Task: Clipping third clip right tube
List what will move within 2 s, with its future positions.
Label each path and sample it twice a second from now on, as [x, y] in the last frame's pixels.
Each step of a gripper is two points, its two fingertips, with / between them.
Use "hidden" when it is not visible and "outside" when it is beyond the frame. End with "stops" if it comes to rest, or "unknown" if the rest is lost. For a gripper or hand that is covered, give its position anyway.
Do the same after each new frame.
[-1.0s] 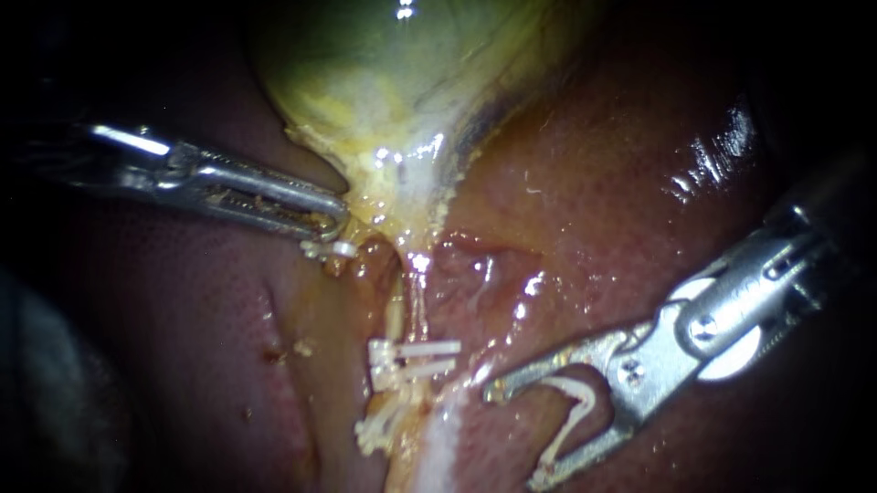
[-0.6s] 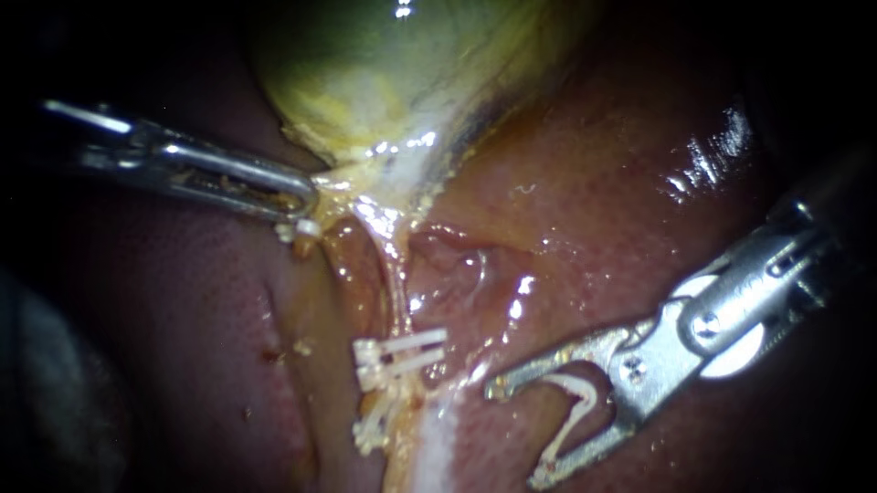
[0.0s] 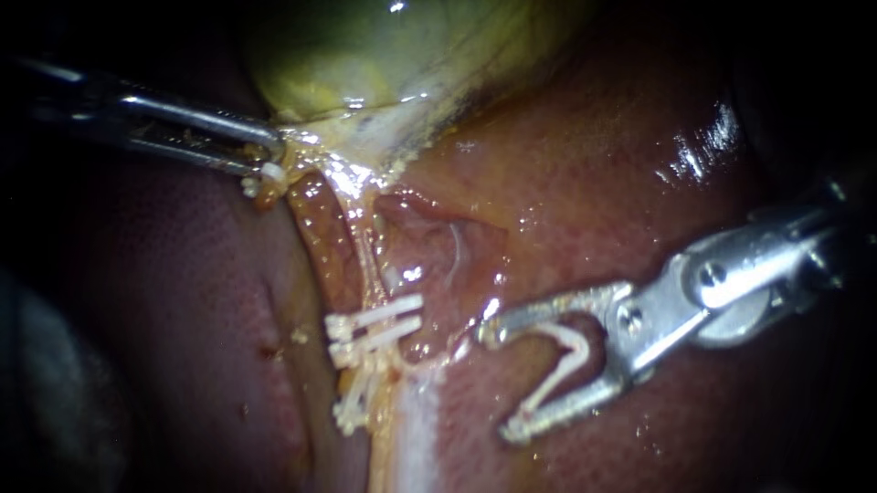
white surgical clip: [550, 364] [491, 267] [411, 236] [367, 215] [340, 194]
right gripper: [480, 334]/[507, 433] [444, 242]/[429, 315] [382, 215]/[343, 263] [330, 194]/[300, 232] [301, 175]/[275, 204]

